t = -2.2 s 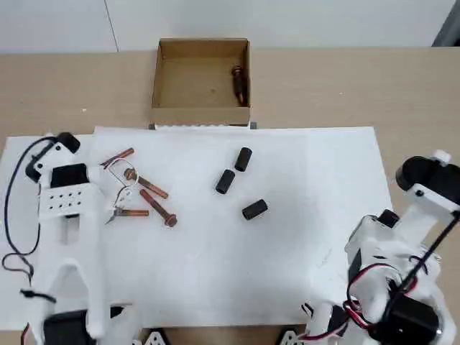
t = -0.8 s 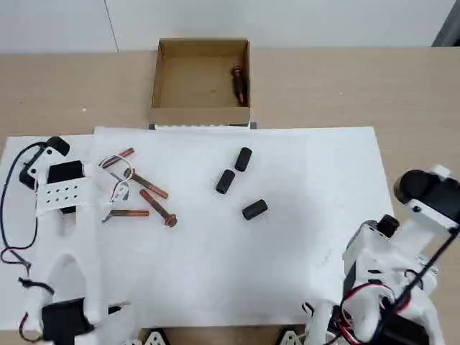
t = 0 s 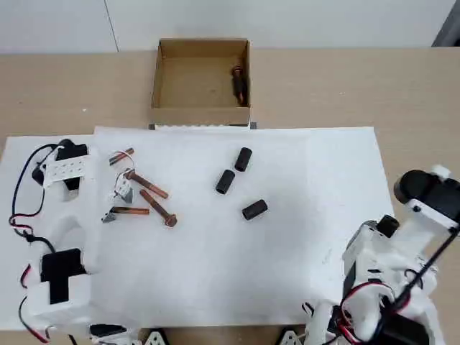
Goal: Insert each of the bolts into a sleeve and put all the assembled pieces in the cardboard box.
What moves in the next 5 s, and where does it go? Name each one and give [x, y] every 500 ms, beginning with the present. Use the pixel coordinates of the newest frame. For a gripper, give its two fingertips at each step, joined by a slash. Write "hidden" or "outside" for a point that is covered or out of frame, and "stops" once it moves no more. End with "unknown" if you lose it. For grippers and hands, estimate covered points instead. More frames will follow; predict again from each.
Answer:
copper bolt: [125, 210] [119, 209] [120, 179] [141, 136] [160, 93] [158, 107] [152, 146] [156, 171] [159, 184] [169, 185] [178, 186]
black sleeve: [387, 226] [387, 226] [390, 222] [386, 220] [373, 212] [353, 209] [323, 201] [279, 204] [247, 211] hidden hidden
left gripper: [103, 221]/[129, 203] [100, 215]/[114, 208] [103, 180]/[111, 175] [129, 133]/[137, 129] [152, 87]/[164, 84] [150, 106]/[168, 104] [145, 148]/[164, 146] [148, 169]/[164, 167] [149, 179]/[164, 174] [160, 181]/[174, 176] [170, 183]/[185, 178]
right gripper: [372, 221]/[395, 233] [372, 221]/[395, 233] [375, 216]/[398, 228] [371, 214]/[394, 224] [360, 207]/[383, 215] [339, 206]/[363, 210] [310, 199]/[334, 200] [269, 202]/[291, 198] [233, 213]/[253, 204] [218, 216]/[238, 205] [203, 219]/[222, 205]

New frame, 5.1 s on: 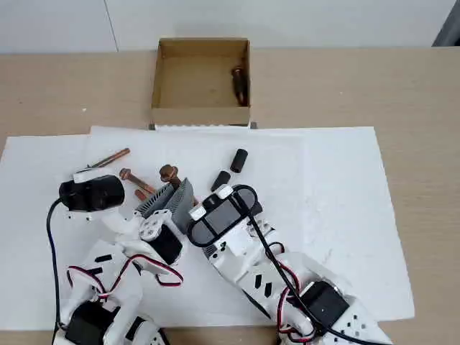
copper bolt: [180, 186] [186, 189] [186, 191] [180, 188] [188, 192] [193, 197] [197, 200] [202, 203] [208, 211] [209, 210] hidden
left gripper: [172, 183]/[187, 178] [178, 186]/[193, 181] [178, 188]/[194, 183] [171, 186]/[186, 181] [179, 189]/[194, 185] [186, 193]/[201, 189] [188, 193]/[203, 192] [189, 193]/[205, 195] [181, 181]/[193, 201] [176, 175]/[184, 181] [146, 177]/[152, 179]
right gripper: [201, 220]/[219, 206] [201, 220]/[219, 206] [200, 220]/[219, 206] [199, 220]/[218, 206] [197, 218]/[216, 204] [198, 217]/[217, 203] [199, 217]/[218, 203] [200, 218]/[219, 203] [200, 218]/[219, 203] [201, 217]/[220, 203] [259, 183]/[280, 177]

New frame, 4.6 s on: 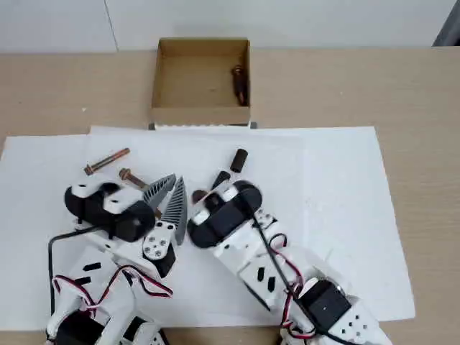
copper bolt: [209, 210] hidden hidden [243, 81] hidden hidden hidden hidden hidden [226, 88] [226, 88]
black sleeve: hidden hidden [290, 142] [252, 93] [232, 79] [222, 79] [225, 80] hidden hidden [227, 82] hidden
left gripper: [175, 174]/[182, 177] [139, 178]/[144, 180] [143, 180]/[149, 183] [147, 185]/[153, 187] stops
right gripper: [201, 217]/[220, 203] [273, 174]/[295, 171] [276, 141]/[300, 139] [243, 97]/[261, 90] [224, 84]/[241, 74] [215, 84]/[232, 69] [214, 85]/[231, 62] [213, 85]/[225, 76] [223, 99]/[234, 91] [232, 128]/[242, 122] [237, 162]/[250, 158]

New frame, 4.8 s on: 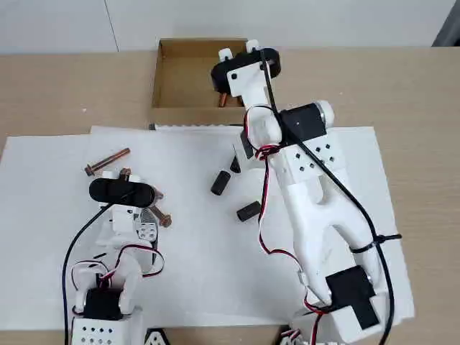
black sleeve: [249, 211] [249, 211] [249, 211] [249, 211] [248, 210] [247, 210] [247, 210] [244, 196] hidden [320, 220] [334, 222]
left gripper: [148, 186]/[154, 188] [148, 186]/[154, 188] [148, 186]/[154, 188] [148, 186]/[154, 188] [148, 186]/[154, 188] [148, 186]/[154, 188] [148, 186]/[154, 188] [148, 186]/[154, 188] [148, 186]/[154, 188] [137, 181]/[144, 183] [128, 177]/[136, 178]
right gripper: [237, 147]/[247, 143] [236, 183]/[255, 181] [234, 204]/[255, 201] [232, 207]/[257, 204] [233, 210]/[257, 205] [235, 212]/[257, 207] [236, 213]/[257, 208] [233, 197]/[253, 193] [272, 200]/[293, 198] [301, 216]/[324, 219] [320, 220]/[343, 226]

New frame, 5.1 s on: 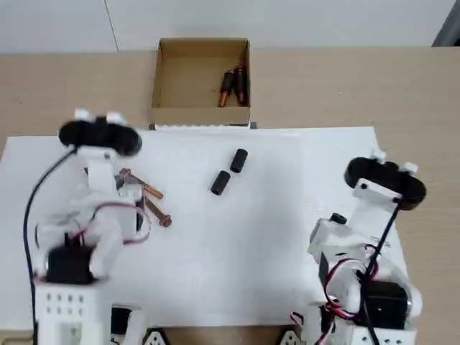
copper bolt: [141, 183] [141, 183] [141, 183] [141, 183] [141, 184] [143, 179] [145, 166] [168, 147] [173, 152] [172, 163] [169, 173]
copper bolt: [154, 209] [154, 209] [154, 209] [154, 209] [154, 209] [151, 212] [144, 219] [142, 221] [142, 221] hidden hidden
black sleeve: [337, 222] [344, 223] [344, 223] [341, 229] [341, 229] [343, 225] [347, 216] [355, 215] hidden hidden hidden
left gripper: [126, 176]/[134, 177] [116, 176]/[124, 176] [116, 185]/[124, 183] [121, 182]/[137, 176] [122, 184]/[147, 175] [128, 179]/[148, 173] [136, 160]/[148, 157] [161, 135]/[173, 134] [166, 147]/[183, 147] [163, 158]/[180, 157] [160, 165]/[175, 164]
right gripper: [323, 221]/[346, 227] [330, 220]/[352, 229] [330, 220]/[352, 229] [328, 226]/[350, 235] [328, 225]/[350, 235] [329, 222]/[352, 231] [333, 213]/[356, 221] [340, 211]/[365, 218] [320, 220]/[344, 222] [287, 220]/[311, 217] [254, 216]/[276, 209]

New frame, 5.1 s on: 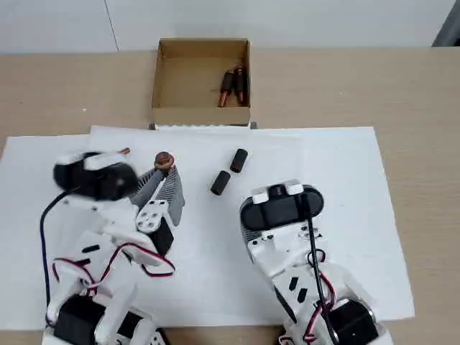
copper bolt: [169, 175] [186, 188] [193, 192] [194, 192] [197, 194] [200, 196] [200, 199] [206, 208] [211, 217] [212, 219] [213, 220]
left gripper: [159, 167]/[174, 165] [171, 180]/[187, 176] [178, 183]/[193, 178] [178, 183]/[194, 178] [182, 185]/[198, 181] [184, 186]/[201, 183] [185, 188]/[201, 185] [190, 196]/[207, 195] [195, 205]/[212, 205] [188, 198]/[213, 203] [181, 191]/[215, 200]
right gripper: [247, 215]/[270, 208] [216, 230]/[235, 217] [201, 229]/[219, 213] [203, 227]/[221, 212] [204, 226]/[222, 211] [204, 226]/[222, 210] [203, 225]/[220, 209] [202, 224]/[218, 207] [201, 224]/[216, 205] stops

